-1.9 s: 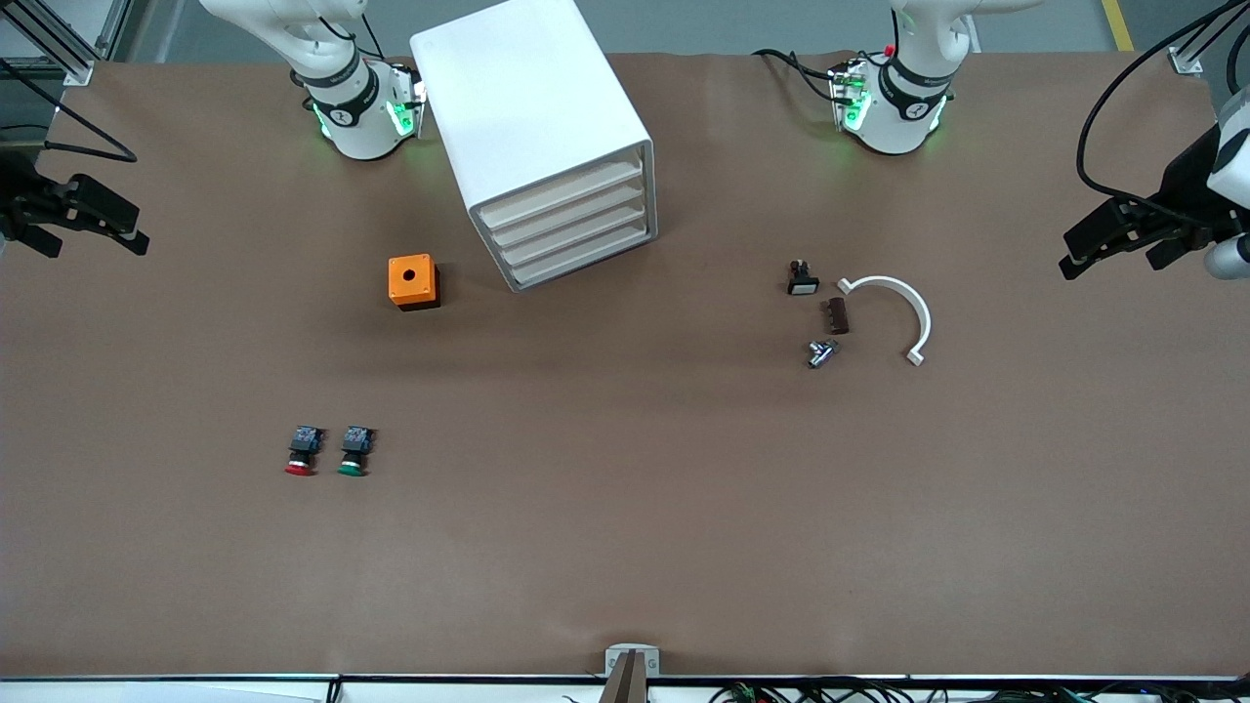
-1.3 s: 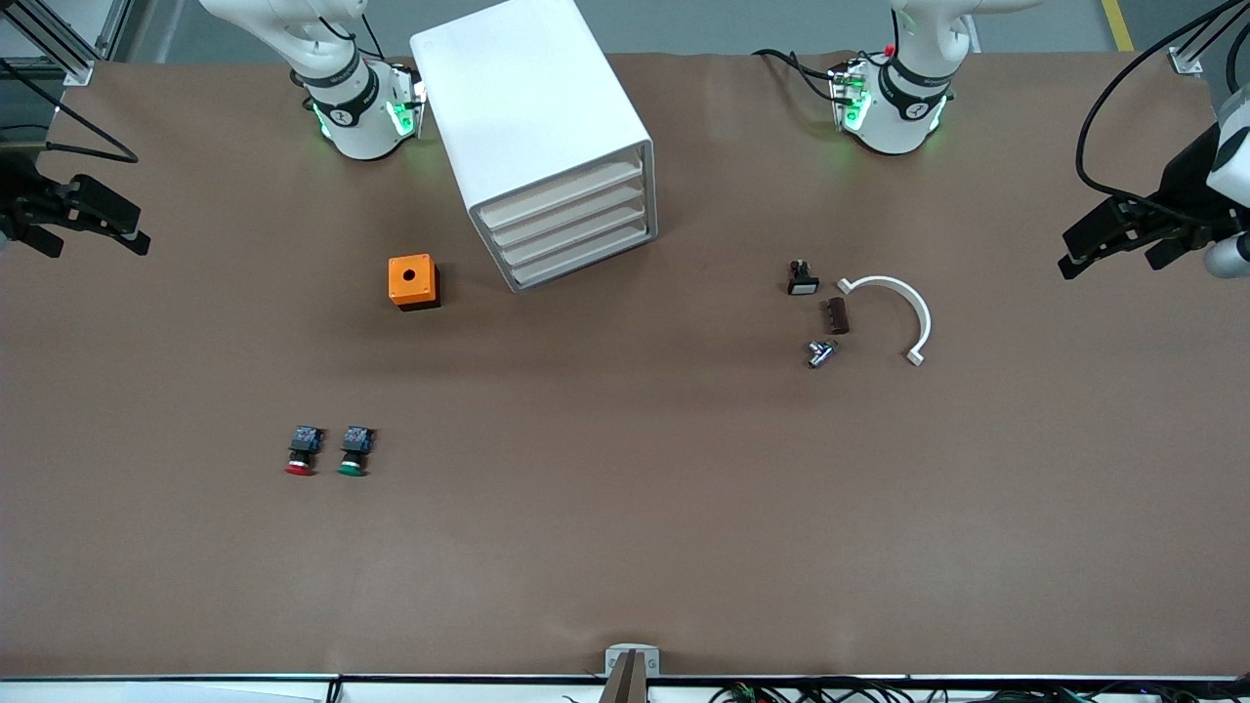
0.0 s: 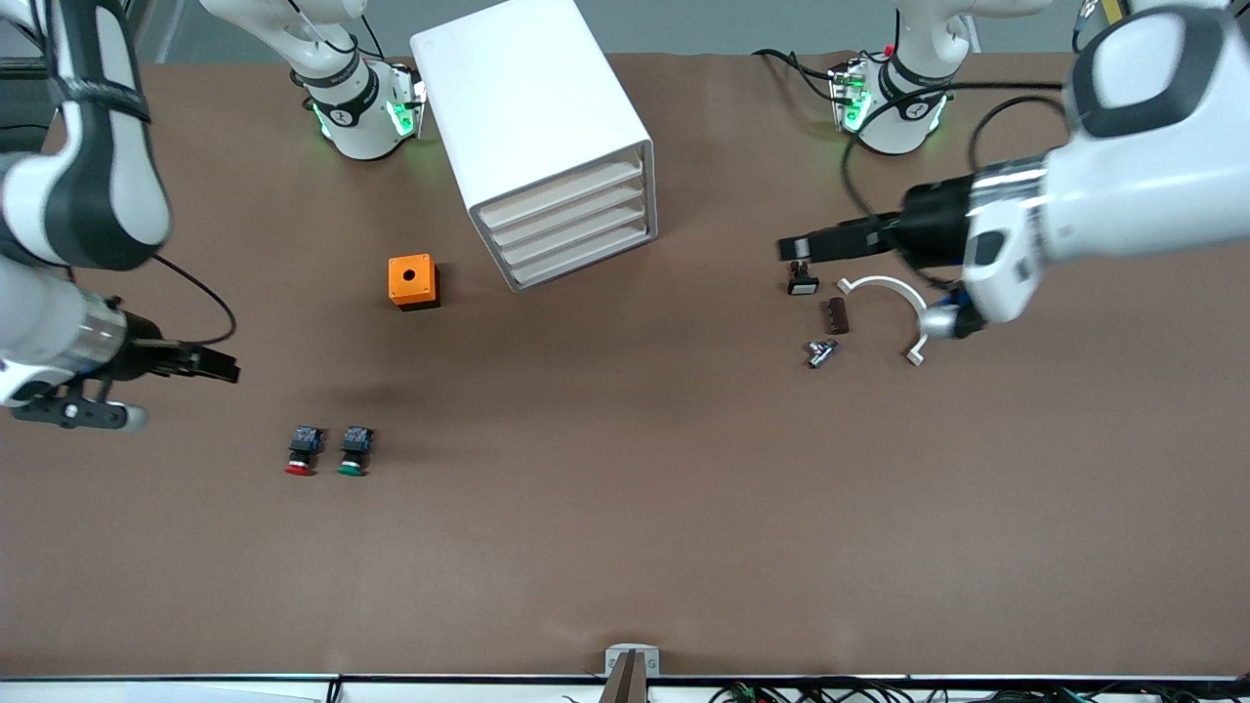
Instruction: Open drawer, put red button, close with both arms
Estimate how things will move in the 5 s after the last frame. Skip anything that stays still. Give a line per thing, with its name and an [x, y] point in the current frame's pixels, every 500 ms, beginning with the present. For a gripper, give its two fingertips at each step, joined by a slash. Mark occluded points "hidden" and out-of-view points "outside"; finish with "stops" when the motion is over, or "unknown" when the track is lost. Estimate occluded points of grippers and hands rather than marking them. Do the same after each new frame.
red push button: [303, 451] [303, 451] [303, 451] [302, 451] [301, 451] [299, 451] [297, 451] [297, 451] [297, 453] [300, 442] [365, 391]
robot's left gripper: [774, 252]/[816, 239] [655, 291]/[697, 245] [624, 315]/[650, 256] [626, 320]/[636, 265] [623, 288]/[624, 242] [625, 271]/[623, 231] [619, 253]/[617, 220] [613, 234]/[612, 214] [608, 217]/[607, 199] [602, 202]/[601, 187] [599, 193]/[599, 188]
robot's right gripper: [172, 370]/[234, 376] [251, 398]/[305, 409] [278, 424]/[327, 435] [277, 433]/[325, 445] [279, 434]/[325, 447] [296, 439]/[316, 444] [295, 440]/[316, 444] [295, 440]/[316, 444] [295, 440]/[315, 445] [292, 429]/[314, 438] [382, 365]/[402, 382]

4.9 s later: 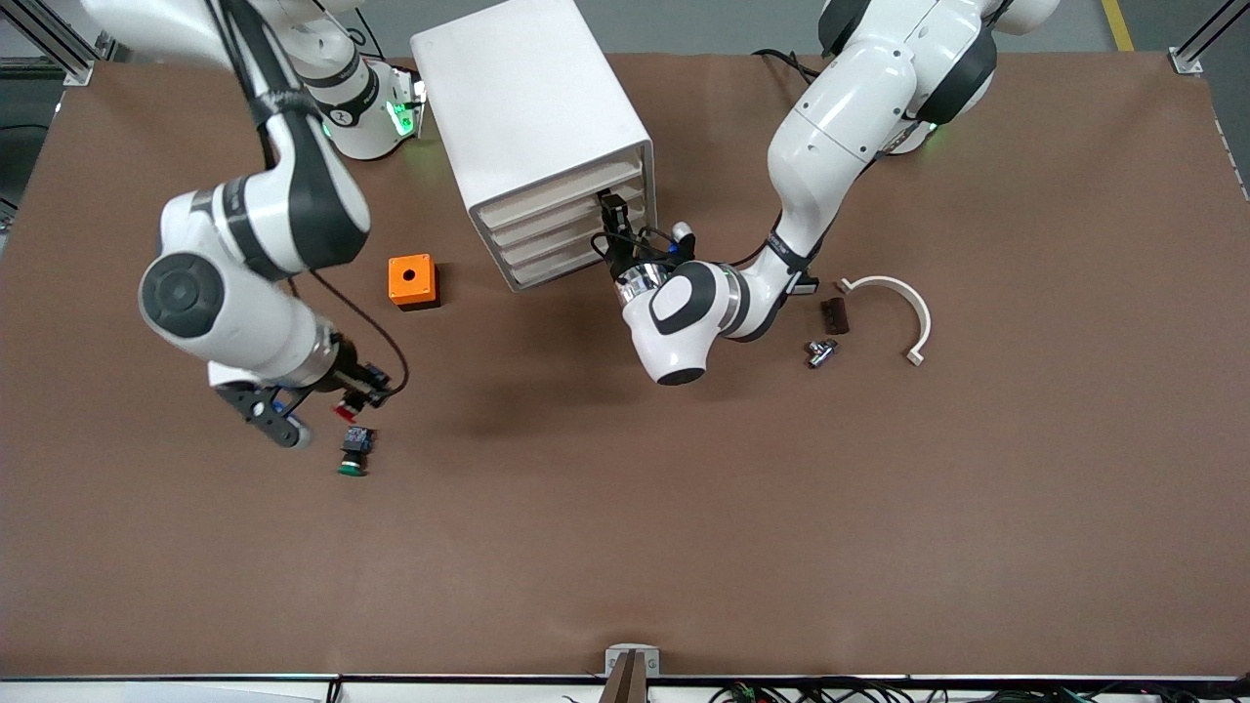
red push button: [353, 398] [428, 354] [491, 321] [554, 281] [601, 244] [624, 244] [630, 251] stops
white cabinet drawer: [541, 152] [545, 161] [554, 182] [572, 214] [580, 233] stops
robot's left gripper: [599, 194]/[599, 187] [601, 195]/[601, 192] [617, 224]/[616, 220] [635, 256]/[634, 251] [655, 282]/[655, 275] [659, 301]/[665, 270] [664, 326]/[684, 283] [677, 344]/[712, 297] [719, 361]/[765, 324] [722, 380]/[772, 347] [687, 379]/[738, 348]
robot's right gripper: [365, 376]/[386, 391] [454, 325]/[472, 344] [505, 299]/[521, 319] [563, 265]/[578, 285] [613, 228]/[627, 247] [633, 229]/[646, 247] [631, 217]/[657, 255] [572, 255]/[609, 297] [427, 295]/[476, 332] [277, 305]/[337, 329] [167, 311]/[234, 319]

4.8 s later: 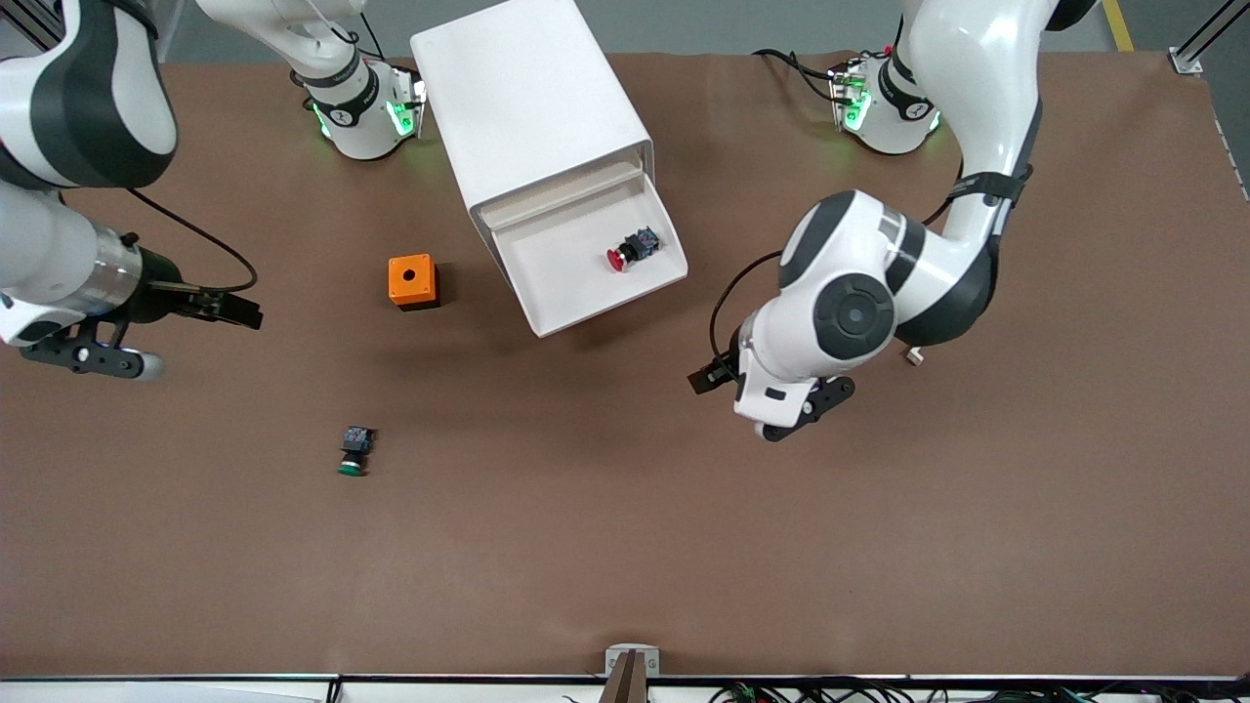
white cabinet drawer: [580, 234] [580, 234] [580, 234] [575, 223] [561, 195] [548, 168] [541, 152] stops
robot's left gripper: [702, 377]/[754, 346] [656, 364]/[706, 335] [617, 337]/[667, 315] [591, 315]/[642, 295] [567, 288]/[617, 269] [548, 264]/[595, 243] [535, 249]/[581, 226] [536, 254]/[582, 231] [577, 311]/[626, 282] [754, 307]/[814, 281] [951, 291]/[1016, 276]
robot's right gripper: [192, 309]/[258, 321] [109, 317]/[181, 318] [96, 319]/[169, 319] [90, 306]/[165, 306] [96, 294]/[172, 292] [89, 286]/[167, 284] [80, 260]/[159, 258] [75, 241]/[156, 238] [89, 244]/[169, 240] [92, 248]/[171, 243] [86, 255]/[165, 251]

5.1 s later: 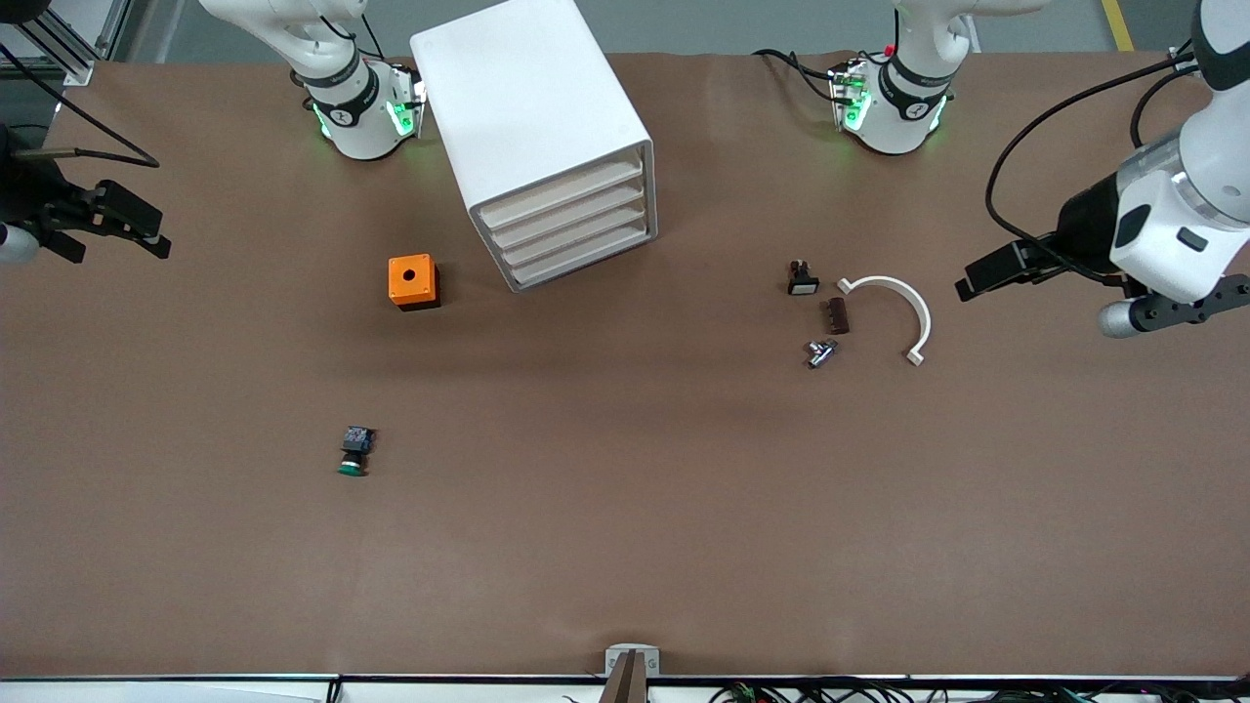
robot's left gripper: [961, 293]/[1026, 277] [1028, 286]/[1097, 275] [1059, 285]/[1128, 280] [1066, 289]/[1137, 285] [1063, 300]/[1132, 295] [1056, 302]/[1126, 298] [1045, 302]/[1114, 298] [1035, 293]/[1105, 291] [1062, 274]/[1137, 271] [1069, 286]/[1148, 286] [1074, 289]/[1154, 289]

